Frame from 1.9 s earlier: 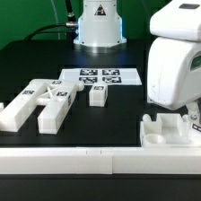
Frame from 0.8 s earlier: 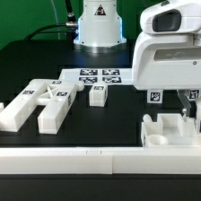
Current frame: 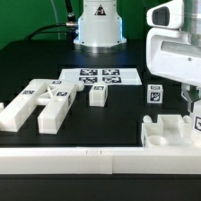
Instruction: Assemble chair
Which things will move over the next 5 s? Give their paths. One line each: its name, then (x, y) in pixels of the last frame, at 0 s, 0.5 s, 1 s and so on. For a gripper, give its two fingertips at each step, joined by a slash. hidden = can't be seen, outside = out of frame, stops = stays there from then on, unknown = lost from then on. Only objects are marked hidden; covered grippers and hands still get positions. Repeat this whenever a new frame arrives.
white chair seat: (174, 134) (174, 134) (174, 134) (174, 134) (174, 134) (173, 134) (174, 133) (173, 133) (169, 133) (164, 133) (163, 133)
white chair leg: (199, 122) (199, 122) (199, 122) (199, 122) (199, 122) (199, 123) (199, 123) (199, 122) (195, 122) (190, 122) (188, 122)
gripper: (199, 114)/outside (192, 112)/outside (189, 115)/outside (191, 120)/outside (191, 124)/outside (199, 121)/outside (197, 119)/outside (194, 117)/outside (181, 114)/outside (169, 107)/outside (145, 72)/(191, 75)

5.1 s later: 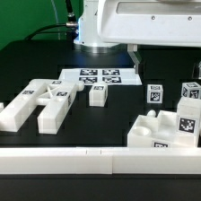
white chair leg: (98, 94) (98, 94) (98, 94) (98, 94) (98, 94) (98, 94) (98, 94) (98, 94) (98, 94) (105, 84) (114, 71)
gripper: (146, 74)/(192, 77) (143, 74)/(188, 77) (88, 76)/(126, 77) (86, 81)/(123, 81) (83, 86)/(117, 86) (75, 84)/(109, 84) (78, 83)/(110, 83) (80, 89)/(112, 89) (81, 98)/(112, 98) (89, 98)/(103, 98) (104, 77)/(119, 77)

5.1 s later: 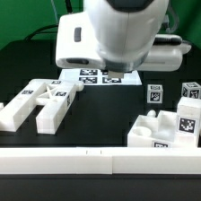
white chair leg: (116, 68) (117, 77) (123, 75) (129, 75) (133, 82) (136, 87) (140, 88) (143, 98) (144, 106) (148, 105) (148, 104)
gripper: (108, 71)/(124, 71) (109, 78)/(125, 78) (116, 65)/(134, 66) (118, 70)/(137, 70) (123, 72)/(143, 71) (127, 68)/(148, 68) (130, 68)/(152, 68) (133, 79)/(154, 79) (136, 87)/(156, 87) (138, 86)/(159, 86) (138, 85)/(158, 85)

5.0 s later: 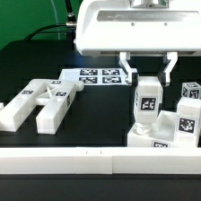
white chair seat: (163, 133) (164, 133) (165, 133) (165, 133) (165, 133) (165, 133) (165, 133) (165, 133) (165, 133) (165, 133) (168, 132)
white chair leg: (188, 122) (189, 121) (192, 118) (192, 118) (192, 118) (192, 118) (192, 118) (192, 118) (192, 118) (193, 118) (195, 117)
white chair leg: (148, 104) (145, 110) (146, 111) (146, 112) (146, 112) (146, 112) (146, 112) (146, 112) (146, 112) (145, 112) (149, 111)
gripper: (138, 85)/(158, 85) (136, 92)/(156, 92) (137, 94)/(158, 94) (129, 94)/(166, 95) (123, 90)/(169, 91) (123, 89)/(169, 90) (127, 94)/(172, 93) (124, 97)/(169, 95) (132, 99)/(157, 99) (135, 99)/(155, 99) (140, 97)/(160, 100)

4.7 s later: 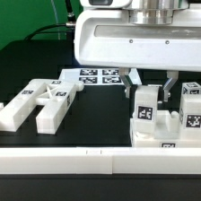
white chair seat: (165, 133) (171, 132) (174, 132) stops
white chair leg: (193, 118) (197, 116) (199, 117) stops
white chair leg: (145, 112) (151, 111) (155, 112) stops
gripper: (137, 98)/(157, 99) (146, 97)/(163, 101) (152, 96)/(165, 102) (145, 94)/(174, 106) (141, 97)/(183, 104) (137, 99)/(183, 101) (134, 104)/(177, 100) (143, 103)/(168, 101) (147, 102)/(168, 103) (151, 101)/(168, 105) (153, 100)/(167, 106)

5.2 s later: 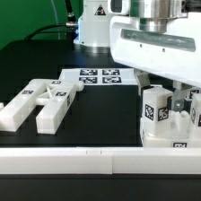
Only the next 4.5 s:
gripper: (148, 99)/(173, 108) (138, 100)/(181, 107) (135, 103)/(181, 105) (133, 106)/(176, 103) (137, 107)/(170, 102) (145, 105)/(163, 104) (145, 105)/(165, 106) (152, 103)/(170, 107) (150, 102)/(173, 109) (137, 103)/(181, 108)

